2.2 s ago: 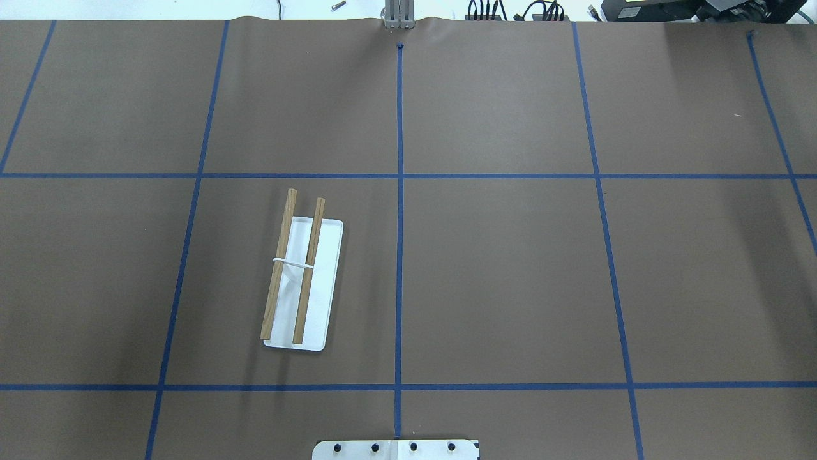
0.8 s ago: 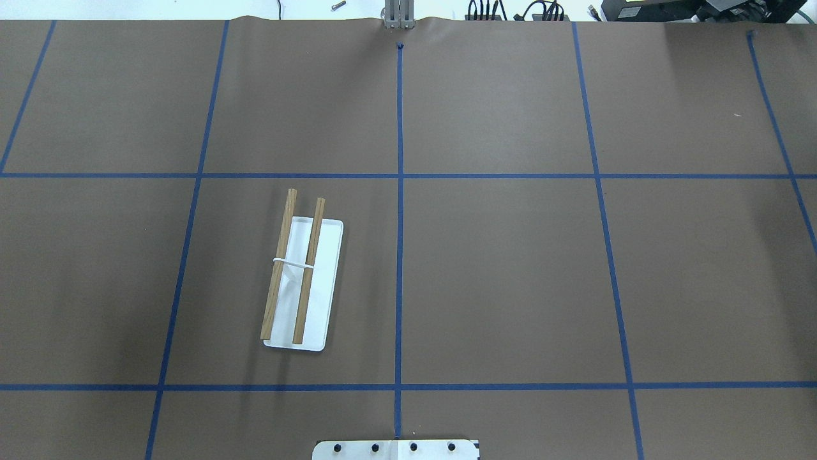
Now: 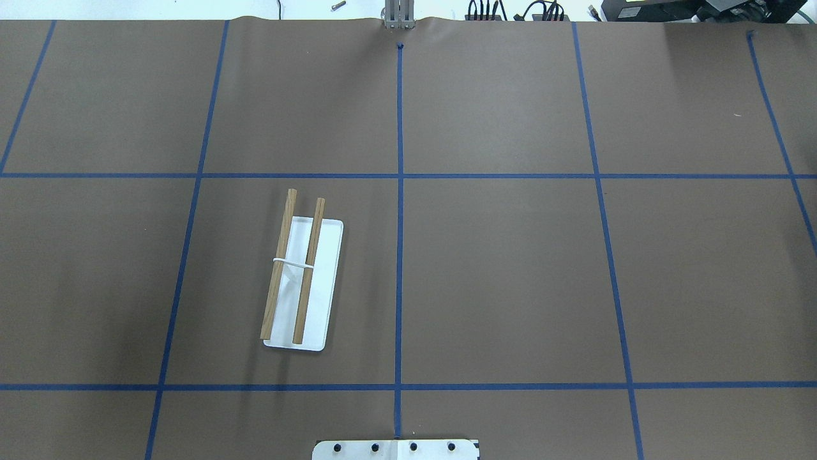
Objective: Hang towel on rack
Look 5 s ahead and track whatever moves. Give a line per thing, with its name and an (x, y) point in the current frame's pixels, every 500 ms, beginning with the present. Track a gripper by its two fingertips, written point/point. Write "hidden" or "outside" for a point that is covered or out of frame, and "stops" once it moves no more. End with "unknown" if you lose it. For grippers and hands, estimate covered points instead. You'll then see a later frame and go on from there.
blue towel: hidden hidden hidden (816, 158) (788, 129) (738, 124) (657, 133) (571, 139) (491, 149) (435, 151) (415, 139)
robot's left gripper: outside outside outside outside outside outside (45, 75)/(83, 68) (187, 94)/(225, 68) (284, 122)/(321, 87) (340, 132)/(369, 86) (366, 148)/(389, 98)
robot's right gripper: outside outside outside outside outside (763, 117)/(765, 116) (680, 126)/(682, 125) (588, 133)/(590, 133) (505, 147)/(507, 147) (445, 150)/(448, 150) (422, 132)/(425, 132)

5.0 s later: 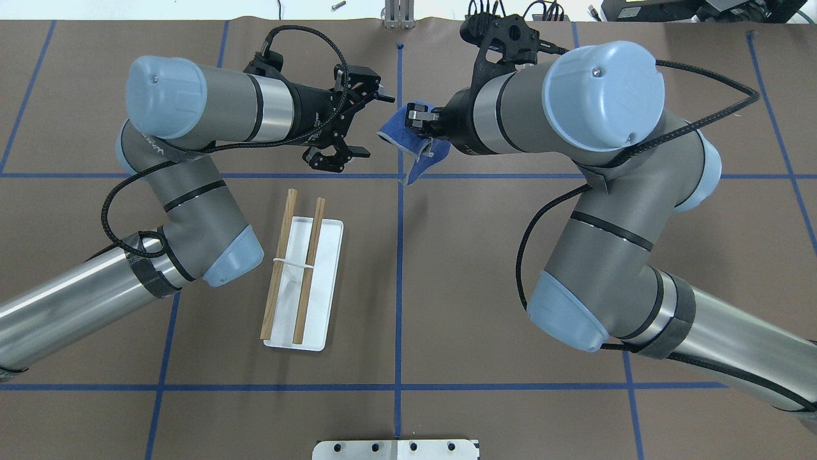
blue towel: (414, 138) (416, 145) (419, 151) (423, 164) (407, 179) (382, 193) (357, 232) (326, 251) (287, 231) (294, 228) (309, 229)
robot's left gripper: (368, 149)/(391, 99) (386, 154)/(403, 113) (397, 135)/(398, 134) (399, 134)/(399, 133) (400, 132)/(401, 131) (379, 146)/(379, 145) (353, 199)/(354, 199) (285, 218)/(286, 218) (231, 205)/(231, 205) (209, 199)/(222, 191) (152, 173)/(187, 163)
robot's right gripper: (421, 131)/(424, 132) (418, 131)/(421, 131) (418, 138)/(420, 138) (420, 147)/(428, 149) (435, 157)/(484, 166) (487, 150)/(538, 159) (553, 132)/(605, 132) (599, 115)/(650, 109) (635, 105)/(686, 97) (673, 108)/(724, 97) (733, 99)/(782, 88)

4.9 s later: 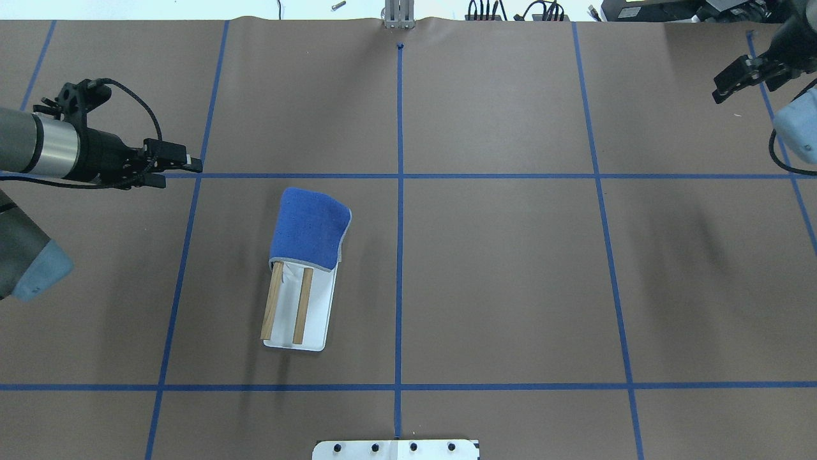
robot's left gripper: (164, 179)/(198, 167) (72, 144)/(113, 149) outside outside outside outside outside stops
robot's right gripper: (719, 100)/(768, 89) (795, 113)/outside outside outside outside stops

